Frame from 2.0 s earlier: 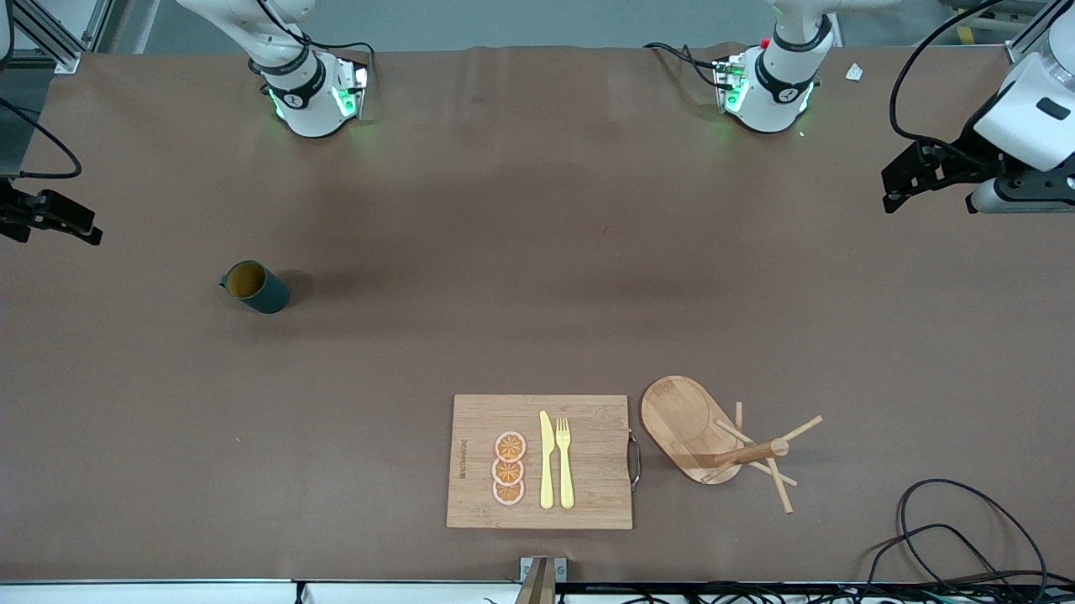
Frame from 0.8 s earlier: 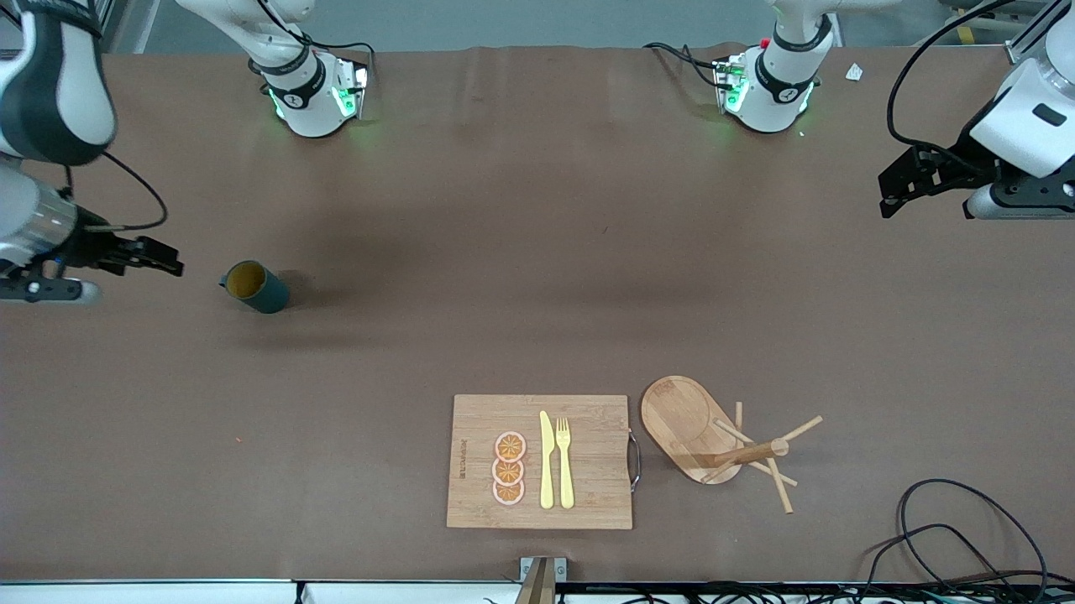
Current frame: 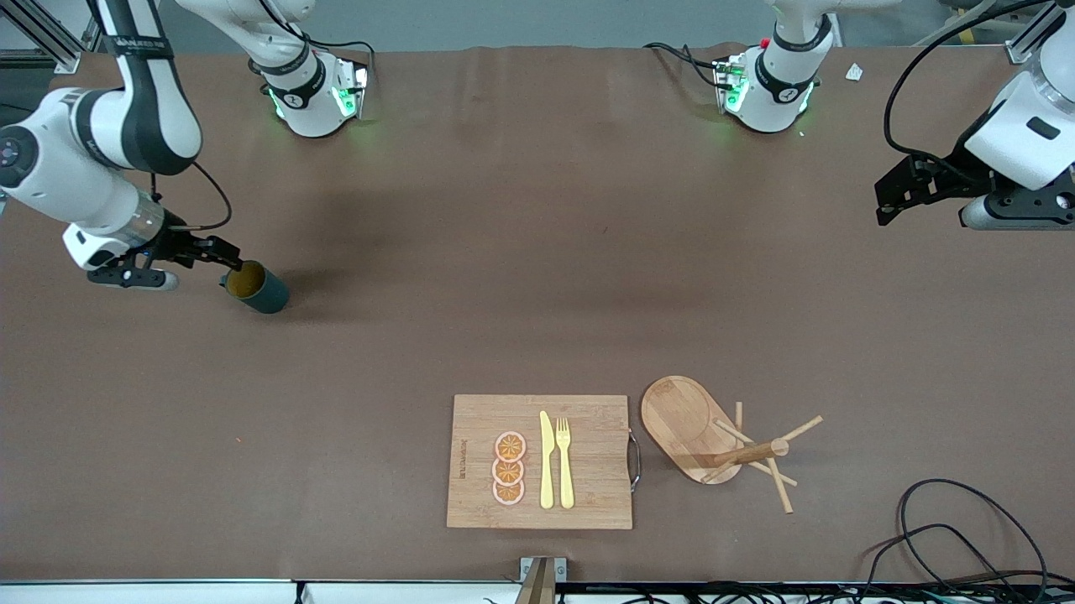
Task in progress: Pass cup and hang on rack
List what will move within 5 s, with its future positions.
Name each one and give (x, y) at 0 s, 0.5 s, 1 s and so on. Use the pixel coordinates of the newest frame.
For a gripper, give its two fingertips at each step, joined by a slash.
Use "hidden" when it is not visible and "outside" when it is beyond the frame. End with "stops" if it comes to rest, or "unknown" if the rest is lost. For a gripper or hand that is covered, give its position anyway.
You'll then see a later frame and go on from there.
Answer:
dark teal mug: (255, 287) (255, 287) (255, 287) (255, 287) (255, 287) (255, 287) (267, 283) (317, 266) (404, 248) (484, 241) (554, 229)
robot's left gripper: (881, 220)/(957, 222) (883, 220)/(959, 221) (887, 220)/(963, 221) (889, 220)/(965, 221) (890, 220)/(966, 221) (886, 220)/(963, 221) (870, 217)/(946, 220) (869, 221)/(944, 224) (869, 221)/(944, 224) (867, 220)/(942, 223) (859, 219)/(935, 223)
robot's right gripper: (194, 263)/(238, 265) (238, 263)/(281, 264) (240, 270)/(284, 272) (250, 273)/(292, 274) (258, 277)/(296, 278) (271, 279)/(277, 280) (265, 280)/(267, 280) (327, 262)/(329, 262) (415, 242)/(417, 243) (497, 241)/(498, 243) (570, 235)/(572, 236)

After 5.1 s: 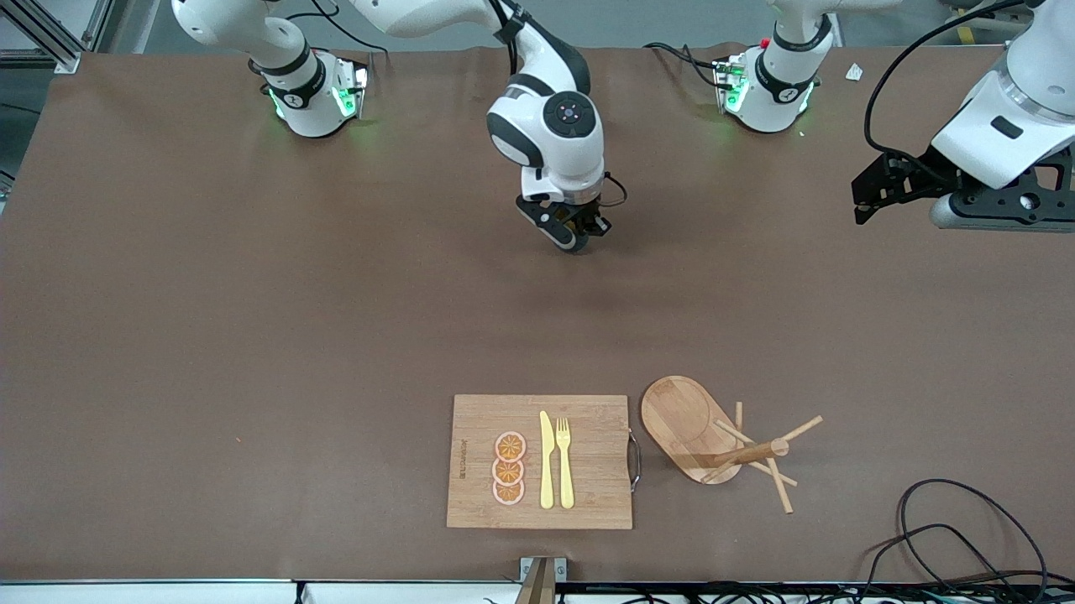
robot's left gripper: (859, 219)/(935, 223) (860, 222)/(935, 225) (837, 228)/(911, 235) (779, 241)/(852, 252) (728, 240)/(798, 243) (638, 230)/(701, 220) (560, 203)/(607, 177) (543, 181)/(576, 151) (548, 177)/(581, 155) (550, 185)/(584, 168) (552, 192)/(583, 177)
robot's right gripper: (581, 229)/(583, 231) (589, 224)/(591, 226) (591, 223)/(599, 229) (560, 221)/(592, 245) (489, 231)/(535, 255) (373, 271)/(429, 284) (216, 281)/(278, 284) (120, 254)/(183, 257) (122, 249)/(185, 251) (69, 255)/(134, 255) (76, 253)/(142, 252)

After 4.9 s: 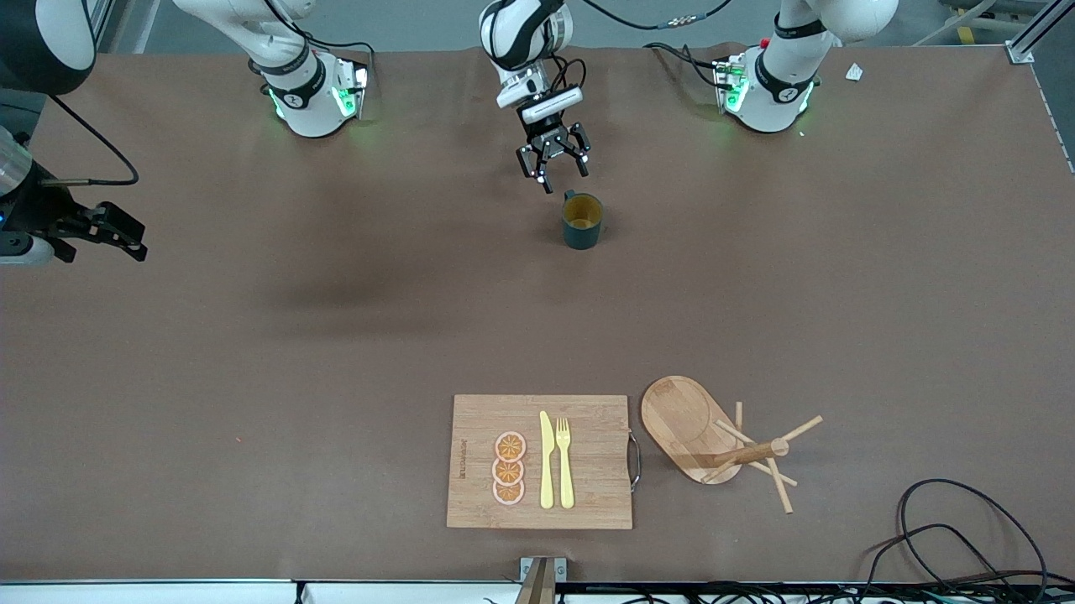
dark teal mug: (581, 221) (581, 221) (581, 221) (581, 221) (577, 227) (572, 233) (581, 258) (607, 306) (631, 349) (649, 375) (667, 402)
robot's left gripper: (551, 191)/(583, 175) (554, 196)/(580, 183) (557, 203)/(578, 193) (562, 204)/(574, 198) (565, 206)/(573, 201) (548, 217)/(557, 211) (563, 233)/(573, 225) (594, 291)/(601, 281) (638, 342)/(640, 329) (666, 373)/(665, 358) (683, 398)/(682, 385)
robot's right gripper: (74, 256)/(140, 255) (63, 235)/(131, 234) (27, 205)/(100, 205) (12, 196)/(87, 196) (3, 198)/(80, 199) outside/(75, 196) outside/(64, 189) stops

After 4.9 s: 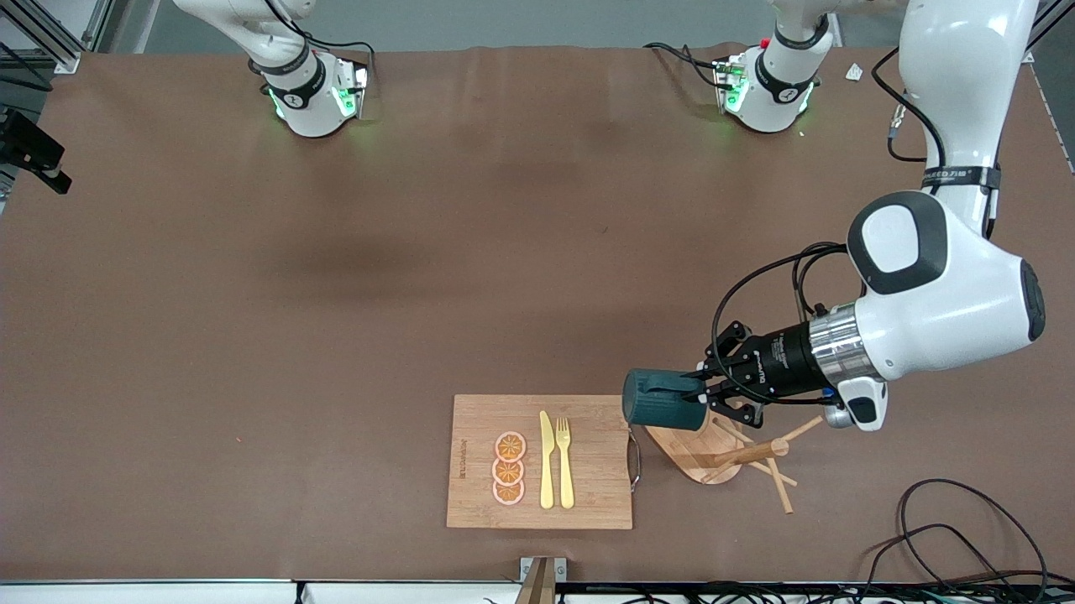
dark teal mug: (665, 399) (673, 409) (695, 419) (716, 425) stops
robot's left gripper: (683, 396)/(682, 382) (692, 408)/(692, 394) (716, 417)/(715, 404) (739, 421)/(738, 409) (746, 425)/(746, 413) (747, 436)/(745, 409) (758, 440)/(754, 382) (778, 358)/(819, 325) (864, 281)/(932, 275) (891, 188)/(969, 190) (899, 158)/(974, 160)
robot's right gripper: outside/(65, 188) outside/(66, 189) outside/(66, 189) outside/(69, 190) outside/(66, 189) outside/(78, 188) (4, 195)/(84, 194) (16, 189)/(92, 190) (33, 193)/(109, 193) (33, 195)/(107, 197) (21, 201)/(94, 201)

